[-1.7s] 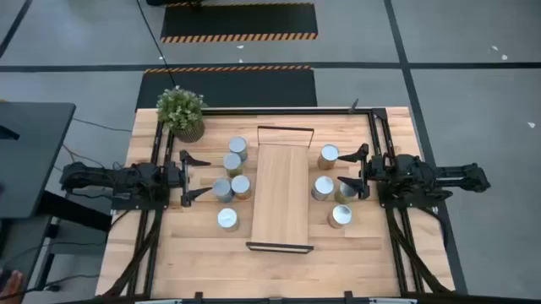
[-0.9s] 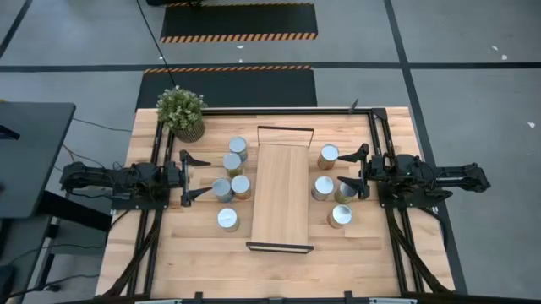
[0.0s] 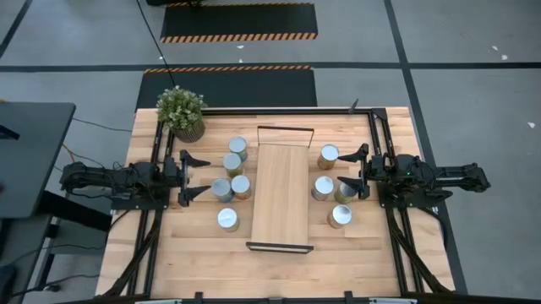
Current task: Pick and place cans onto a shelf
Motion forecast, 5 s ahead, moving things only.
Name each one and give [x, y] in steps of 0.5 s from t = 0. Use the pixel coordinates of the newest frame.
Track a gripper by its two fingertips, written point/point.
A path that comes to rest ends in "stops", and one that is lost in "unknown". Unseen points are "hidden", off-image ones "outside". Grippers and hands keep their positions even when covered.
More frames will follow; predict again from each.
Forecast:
robot's left gripper: [211, 164]/[211, 186] [211, 163]/[210, 182] [210, 162]/[210, 181] [211, 158]/[214, 176] [215, 159]/[220, 176] [213, 175]/[221, 192] [203, 185]/[212, 202] [207, 186]/[217, 203] [214, 182]/[225, 198] [221, 182]/[230, 200] [218, 179]/[225, 194]
robot's right gripper: [336, 177]/[337, 158] [336, 177]/[337, 158] [338, 173]/[339, 154] [341, 163]/[345, 144] [337, 151]/[345, 133] [326, 152]/[332, 133] [324, 154]/[330, 134] stops

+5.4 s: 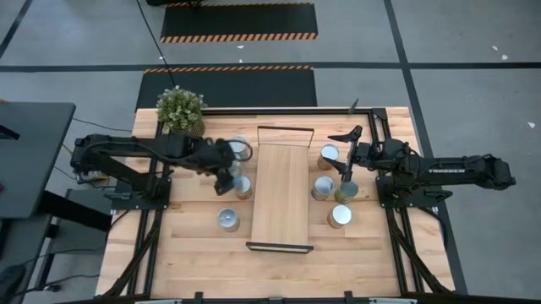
blue can with silver lid: [232, 171] [266, 168] [276, 172] [278, 173] [279, 170] [284, 166] [293, 160] [297, 156] stops
robot's left gripper: [226, 162]/[234, 178] [268, 156]/[270, 173] [280, 166]/[277, 182] [285, 158]/[281, 179] [279, 153]/[275, 174] [278, 146]/[277, 167] [286, 145]/[285, 166] [293, 139]/[295, 161] [293, 140]/[294, 162] [264, 144]/[269, 166] [224, 133]/[238, 147]

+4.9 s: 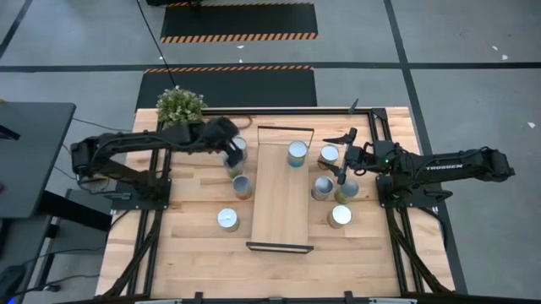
green can with silver lid: [233, 165] [233, 165] [233, 165] [233, 165] [233, 165] [240, 162] [246, 159] [254, 158] [266, 164] [273, 168] [274, 165]
robot's left gripper: [231, 134]/[243, 150] [223, 138]/[237, 149] [209, 155]/[219, 171] [220, 160]/[228, 177] [224, 155]/[233, 172] [227, 157]/[235, 171] [228, 152]/[235, 165] [252, 151]/[256, 165] [267, 158]/[269, 173] [268, 157]/[269, 176] [265, 145]/[266, 166]

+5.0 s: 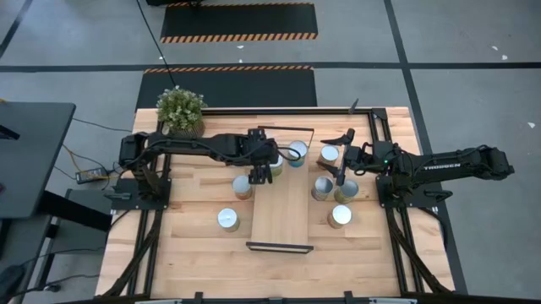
green can with silver lid: [274, 165] [274, 160] [275, 156] stops
teal can with silver lid: [238, 149] [239, 148] [239, 148] [239, 148] [239, 148] [239, 148] [239, 148] [240, 148] [242, 152] [249, 164] [262, 186]
robot's left gripper: [265, 145]/[266, 166] [266, 148]/[268, 169] [273, 143]/[273, 163] [268, 147]/[269, 168] [248, 138]/[253, 159] [231, 139]/[238, 158] [223, 144]/[232, 159] [233, 141]/[241, 155] [239, 138]/[246, 151] [243, 141]/[247, 157] [264, 172]/[266, 190]

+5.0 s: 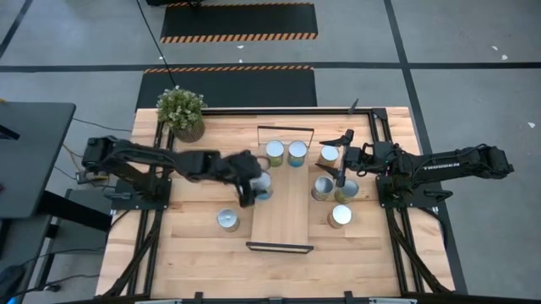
teal can with silver lid: [262, 186] [269, 184] [271, 183] [270, 178] stops
robot's left gripper: [264, 172]/[266, 190] [270, 170]/[273, 188] [273, 166]/[276, 187] [273, 158]/[276, 180] [275, 158]/[277, 180] [252, 163]/[255, 184] [232, 169]/[235, 189] [218, 170]/[225, 186] [228, 172]/[232, 189] [239, 174]/[240, 192] [244, 176]/[245, 193]

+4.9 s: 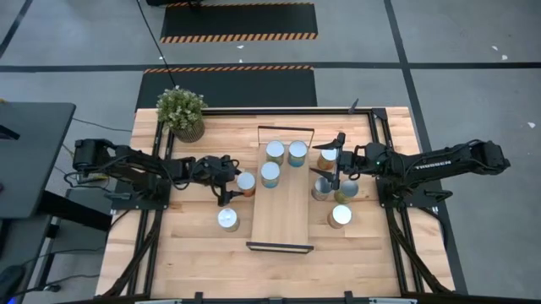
teal can with silver lid: [270, 175] [270, 175] [270, 175] [270, 175] [281, 173] [289, 170] stops
orange can with silver lid: [246, 185] [249, 183] [246, 175] [251, 176] [262, 178] [273, 179] [272, 176] [270, 172] [270, 172] [273, 171] [274, 168]
robot's left gripper: [244, 176]/[245, 194] [248, 175]/[248, 189] [243, 164]/[244, 180] [250, 168]/[250, 183] [261, 170]/[261, 185] [271, 171]/[272, 186] [269, 163]/[270, 178] [268, 162]/[270, 182] [264, 159]/[266, 180] [261, 157]/[264, 177] [259, 151]/[265, 171]

